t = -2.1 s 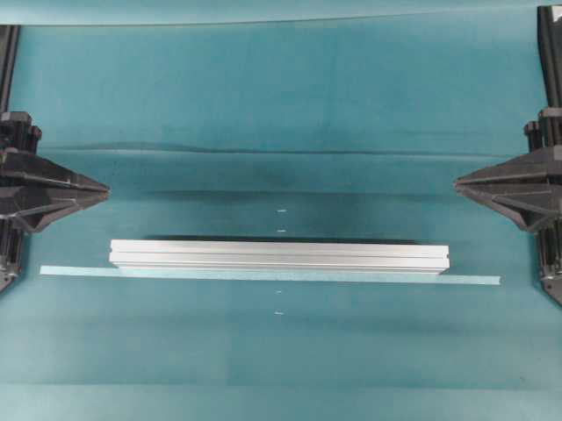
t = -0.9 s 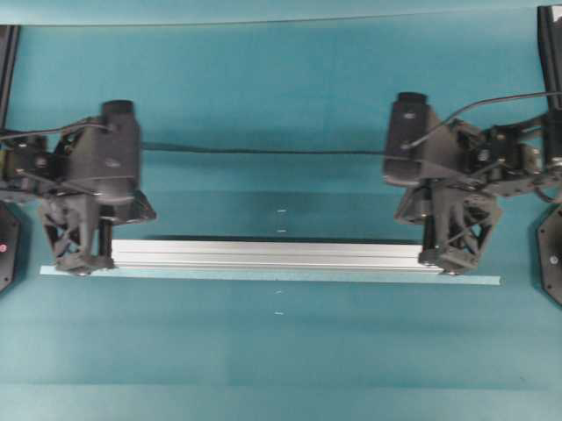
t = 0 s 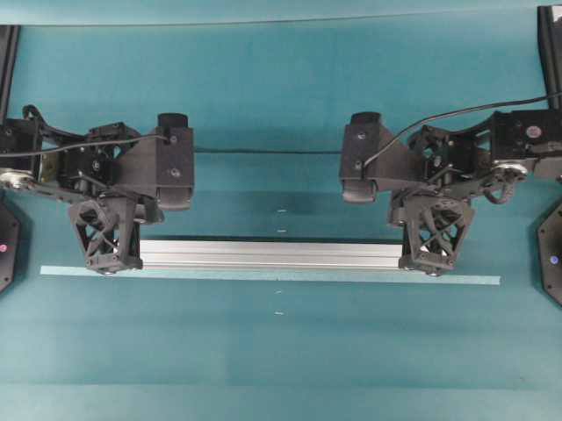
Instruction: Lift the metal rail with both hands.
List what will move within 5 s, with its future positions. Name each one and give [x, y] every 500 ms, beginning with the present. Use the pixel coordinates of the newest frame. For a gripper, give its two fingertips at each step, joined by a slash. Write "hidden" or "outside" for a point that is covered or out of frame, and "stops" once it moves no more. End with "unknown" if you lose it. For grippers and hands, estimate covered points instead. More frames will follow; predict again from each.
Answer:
silver metal rail: [279, 255] [279, 255] [279, 255] [279, 255] [279, 255] [279, 255] [279, 255] [279, 255] [279, 256] [279, 249] [278, 232]
robot's left gripper: [166, 220]/[166, 221] [163, 202]/[161, 259] [168, 208]/[165, 269] [172, 217]/[169, 276] [177, 226]/[175, 282] [180, 228]/[178, 283] [183, 230]/[181, 284] [184, 241]/[181, 278] [184, 254]/[182, 271] [182, 253]/[180, 270] [167, 231]/[164, 250]
robot's right gripper: [388, 228]/[388, 227] [384, 260]/[382, 202] [386, 267]/[382, 207] [387, 277]/[383, 218] [386, 283]/[382, 227] [385, 286]/[382, 231] [387, 287]/[384, 233] [386, 280]/[384, 239] [384, 274]/[383, 253] [385, 271]/[384, 250] [398, 253]/[398, 230]

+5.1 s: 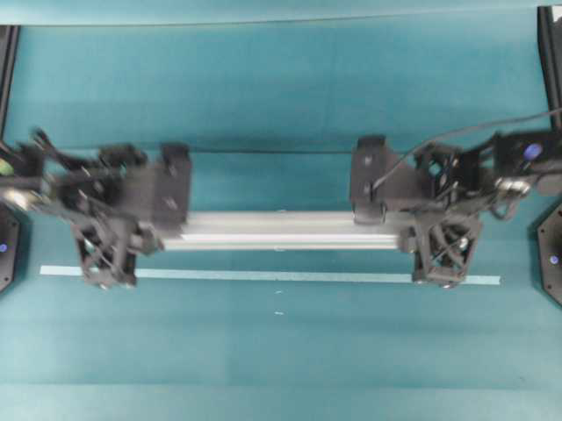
silver metal rail: [278, 230] [280, 201] [281, 180] [283, 163] [285, 146] [283, 156] [281, 182] [279, 208] [278, 230] [278, 243] [279, 251]
robot's left gripper: [165, 224]/[163, 243] [151, 190]/[149, 211] [137, 163]/[136, 187] [129, 142]/[128, 169] [131, 140]/[130, 167] [132, 145]/[131, 171] [148, 175]/[147, 198] [164, 199]/[163, 219] [167, 218]/[166, 237] [176, 235]/[175, 253] [179, 244]/[178, 262]
robot's right gripper: [402, 250]/[402, 227] [418, 230]/[419, 203] [433, 204]/[435, 175] [457, 184]/[459, 151] [456, 180]/[459, 148] [453, 179]/[457, 147] [418, 210]/[422, 183] [401, 231]/[403, 207] [391, 250]/[393, 227] [386, 262]/[388, 241] [384, 271]/[385, 250]

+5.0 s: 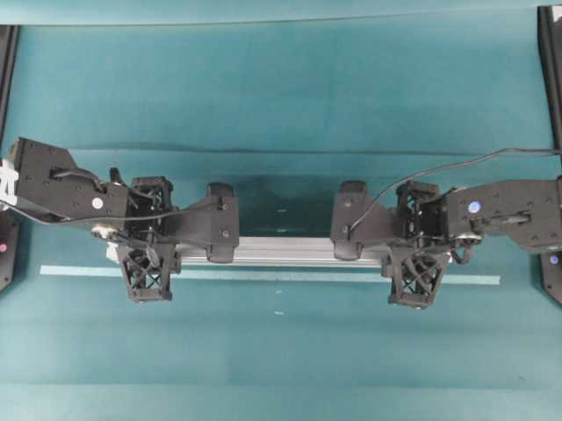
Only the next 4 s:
robot's left gripper: [179, 244]/[178, 261] [183, 248]/[182, 265] [180, 248]/[179, 266] [183, 249]/[182, 266] [187, 249]/[186, 266] [193, 234]/[191, 286] [193, 222]/[189, 277] [167, 187]/[163, 250] [120, 146]/[118, 216]
robot's right gripper: [384, 270]/[385, 249] [384, 276]/[384, 254] [381, 277]/[382, 256] [381, 275]/[382, 254] [382, 273]/[383, 252] [379, 284]/[383, 231] [365, 270]/[371, 215] [375, 228]/[382, 165] [433, 200]/[438, 132]

